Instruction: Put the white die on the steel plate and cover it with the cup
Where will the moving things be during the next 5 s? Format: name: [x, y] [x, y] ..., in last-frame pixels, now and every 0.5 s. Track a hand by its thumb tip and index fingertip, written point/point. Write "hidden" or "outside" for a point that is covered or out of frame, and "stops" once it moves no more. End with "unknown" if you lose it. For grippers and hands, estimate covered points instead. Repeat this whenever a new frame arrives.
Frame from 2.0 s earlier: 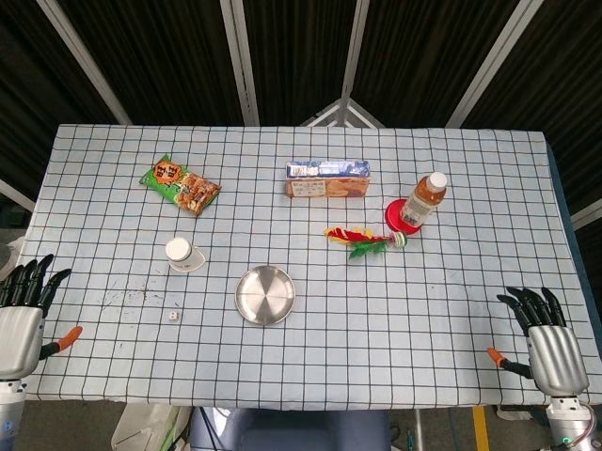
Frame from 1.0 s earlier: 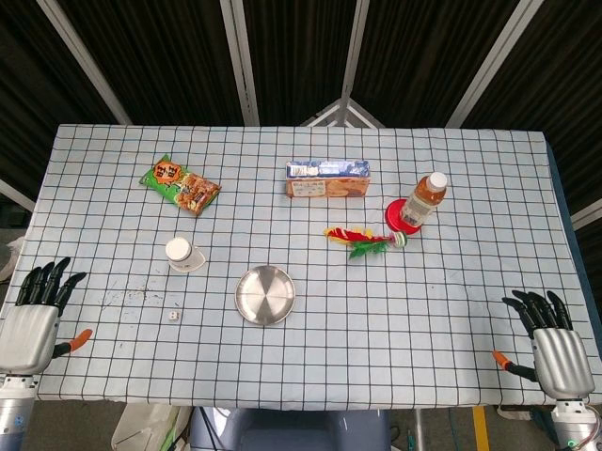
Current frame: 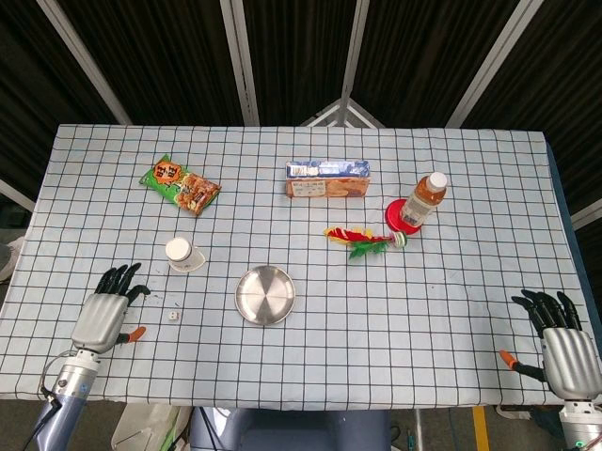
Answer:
white die: [173, 316] [173, 316] [173, 316] [173, 316] [173, 316] [173, 316] [173, 316] [181, 311] [224, 307] [262, 296] [261, 295]
left robot hand: [144, 329]/[149, 292] [159, 326]/[163, 296] [170, 327]/[173, 303] [173, 326]/[177, 306] [173, 320]/[174, 309] [171, 321]/[172, 310] [174, 321]/[174, 311] [180, 317]/[181, 306] [223, 312]/[224, 302] [261, 302]/[263, 291] [260, 301]/[262, 290]
right robot hand: [501, 352]/[513, 298] [503, 352]/[515, 299] [504, 352]/[516, 299] [505, 352]/[517, 299] [505, 352]/[518, 299] [506, 353]/[519, 300] [507, 354]/[520, 301] [508, 355]/[521, 301] [511, 355]/[524, 300] [515, 353]/[530, 300] [516, 352]/[531, 299]

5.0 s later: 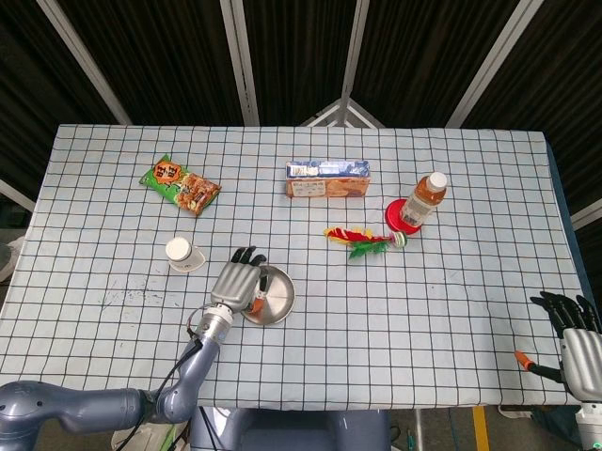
left robot hand: [260, 301]/[262, 290] [260, 303]/[266, 288] [239, 301]/[249, 257] [175, 298]/[180, 247] [148, 281]/[150, 232] [165, 269]/[169, 224] [179, 267]/[185, 228] [183, 264]/[189, 232] stops

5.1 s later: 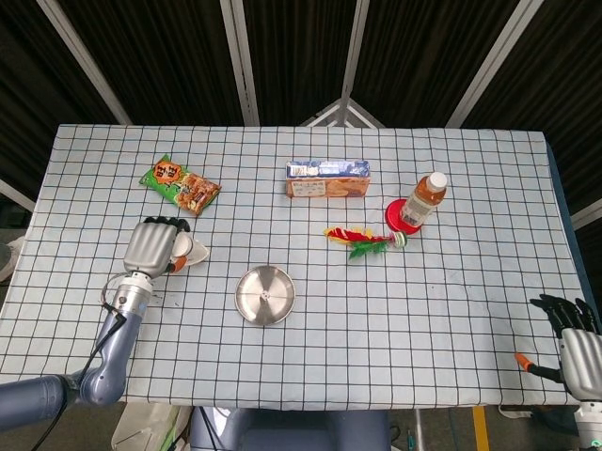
white paper cup: [187, 248] [220, 254] [254, 276] [263, 285] [270, 291] [269, 288] [266, 285] [268, 292] [263, 302] [259, 291] [264, 288]
left robot hand: [184, 258]/[188, 231] [214, 265]/[223, 236] [249, 287]/[262, 257] [262, 294]/[274, 268] [269, 300]/[280, 276] [268, 298]/[280, 274] [265, 295]/[277, 272] [268, 303]/[280, 281] [263, 315]/[275, 291] [257, 301]/[269, 277] [263, 298]/[277, 275]
right robot hand: [516, 354]/[530, 301] [519, 354]/[535, 300] [522, 353]/[539, 300] stops

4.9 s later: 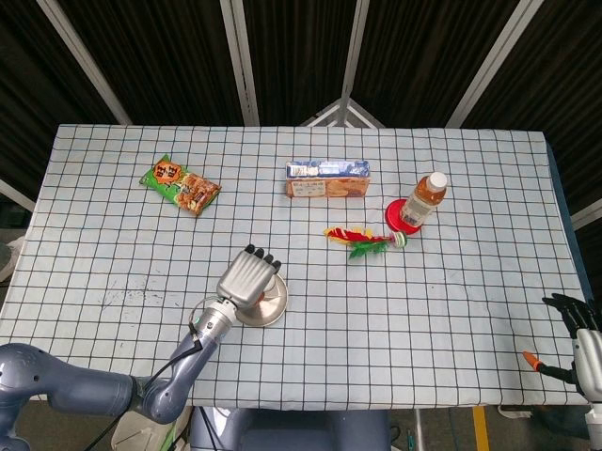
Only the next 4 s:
white paper cup: [263, 284] [268, 304] [254, 302] [258, 292] [264, 279] [222, 245] [170, 233] [174, 248] [174, 248]
left robot hand: [262, 294]/[277, 271] [267, 316]/[280, 294] [254, 313]/[266, 291] [257, 305]/[270, 282] [262, 292]/[275, 269] [220, 258]/[227, 232] [166, 243]/[170, 218] [161, 259]/[166, 223] [166, 271]/[171, 208]

